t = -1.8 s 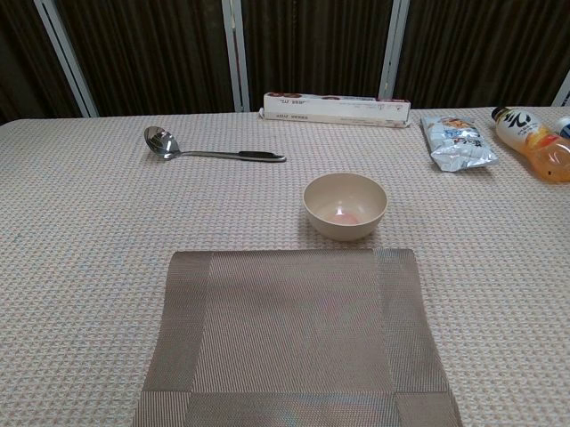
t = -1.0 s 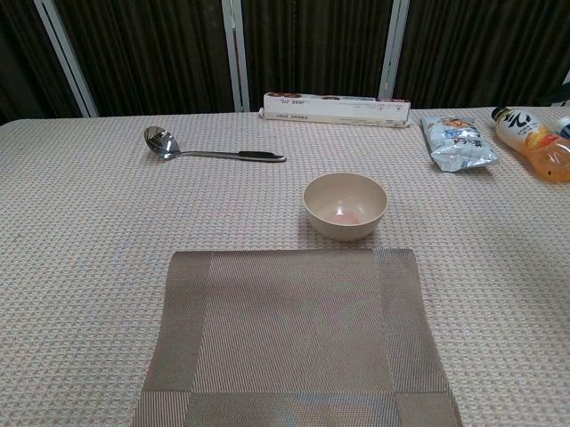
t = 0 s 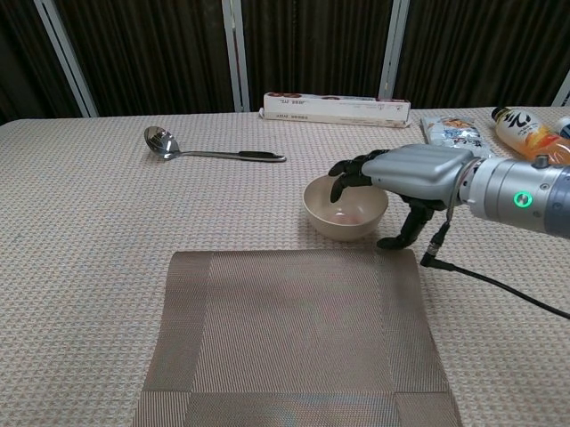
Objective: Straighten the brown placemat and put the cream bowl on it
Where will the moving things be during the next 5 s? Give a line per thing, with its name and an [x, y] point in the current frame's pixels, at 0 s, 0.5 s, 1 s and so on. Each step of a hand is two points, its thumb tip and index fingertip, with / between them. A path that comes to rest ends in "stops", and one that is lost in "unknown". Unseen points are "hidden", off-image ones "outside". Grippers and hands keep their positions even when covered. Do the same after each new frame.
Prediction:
cream bowl: [345, 206] [344, 205] [377, 182] [478, 161] [525, 196] [533, 199] stops
left robot hand: outside outside outside outside outside outside [118, 362]/[167, 314] [115, 392]/[165, 347] [111, 421]/[165, 383] [126, 425]/[175, 396] [152, 425]/[188, 399]
right robot hand: [379, 244]/[334, 200] [371, 225]/[356, 209] [409, 182]/[400, 170] [514, 155]/[507, 144] [559, 212]/[533, 182] outside outside outside outside outside outside

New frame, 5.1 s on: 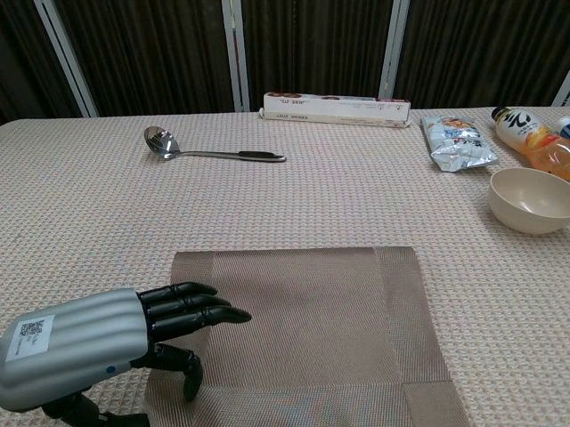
brown placemat: [300, 339] [297, 341] [298, 340] [303, 338] [303, 338] [308, 330] [292, 283] [256, 239] [255, 253] [255, 262] [255, 262]
left robot hand: [157, 423]/[190, 399] [142, 423]/[176, 397] [146, 392]/[182, 368] [160, 401]/[196, 384] [163, 397]/[180, 393] [203, 326]/[210, 319] [204, 160]/[205, 135] [139, 119]/[133, 90] [67, 128]/[67, 49] outside outside
right robot hand: outside outside outside outside outside outside outside outside outside [526, 288]/[431, 167] [424, 332]/[327, 234]

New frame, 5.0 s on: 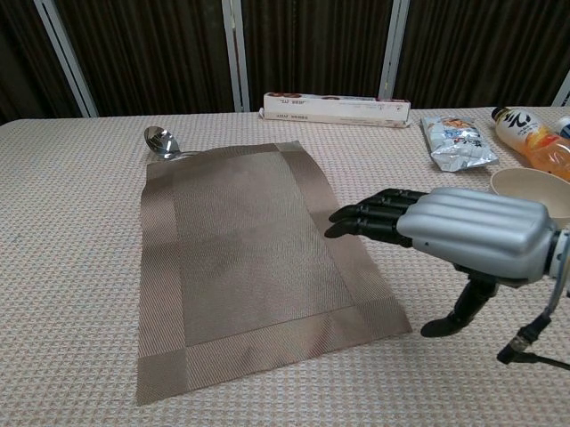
brown placemat: [255, 262] [255, 262] [255, 262] [252, 259] [248, 256] [248, 253] [245, 252] [270, 278] [358, 291] [420, 248] [416, 232]
right robot hand: [424, 332]/[327, 234] [397, 342]/[308, 262] [406, 344]/[319, 267] [396, 329]/[314, 250] [387, 320]/[310, 242] [376, 308]/[307, 231] [362, 273]/[334, 254] [377, 255]/[362, 261] [476, 248]/[462, 253] [517, 153]/[495, 149] [561, 111]/[529, 74]

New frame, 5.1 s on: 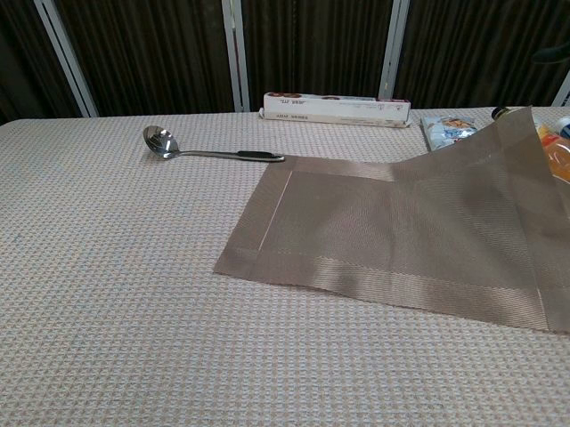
brown placemat: [415, 229] [415, 229] [415, 229] [415, 229] [416, 229] [415, 229] [416, 230] [400, 250] [335, 297] [298, 320] [287, 324]
left robot hand: outside [40, 227]/[96, 134] [167, 258]/[220, 196] [198, 268]/[243, 219] [226, 270]/[265, 232] [230, 248]/[263, 224] [240, 254]/[246, 254] [222, 271]/[229, 270] [146, 338]/[155, 340] [76, 379]/[104, 360] [14, 414]/[141, 285]

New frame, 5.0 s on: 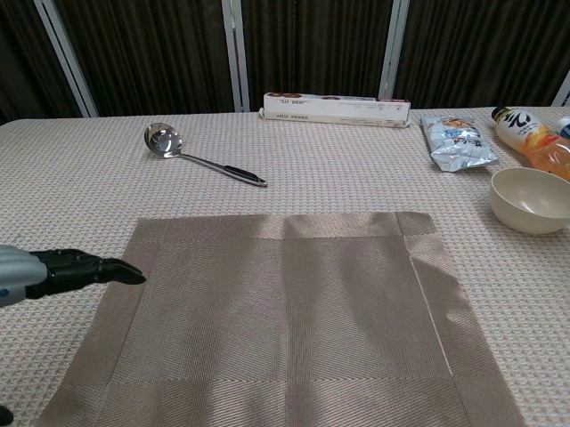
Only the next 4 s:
cream bowl: [533, 200] [533, 200] [533, 200] [533, 200] [530, 196] [511, 149] [377, 148] [261, 215] [240, 258]
left robot hand: [10, 416]/[143, 280] [26, 113]/[22, 47] outside outside outside outside outside outside outside
right robot hand: outside outside [568, 213]/[538, 144] [552, 231]/[524, 171] [551, 217]/[544, 189] [537, 168]/[535, 140] [418, 166]/[408, 137] [310, 230]/[293, 206] [285, 272]/[266, 249]

